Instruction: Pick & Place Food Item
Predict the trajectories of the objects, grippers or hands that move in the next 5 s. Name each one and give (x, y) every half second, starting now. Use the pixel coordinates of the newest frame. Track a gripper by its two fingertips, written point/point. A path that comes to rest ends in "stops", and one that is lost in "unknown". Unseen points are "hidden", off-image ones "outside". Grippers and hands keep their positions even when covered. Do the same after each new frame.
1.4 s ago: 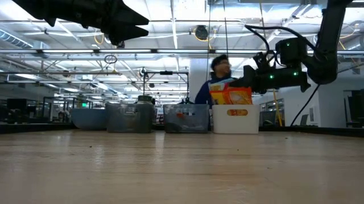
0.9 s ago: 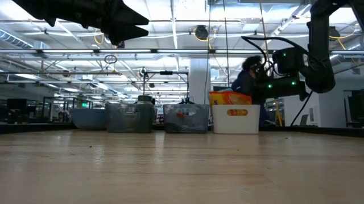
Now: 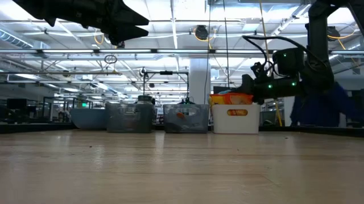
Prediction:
robot's left gripper: (149, 33)/(149, 22) (149, 34)/(149, 24) (126, 16)/(125, 8) (114, 21)/(114, 20) (104, 39)/(104, 39) (100, 55)/(100, 55) (95, 50)/(95, 50) stops
robot's right gripper: (227, 96)/(228, 97) (226, 76)/(230, 80) (239, 46)/(239, 48) (255, 44)/(255, 44) (267, 58)/(267, 58) (272, 68)/(272, 68) (275, 67)/(275, 67) (275, 67)/(275, 67) (276, 65)/(276, 65) (284, 54)/(284, 54) (284, 53)/(284, 53)

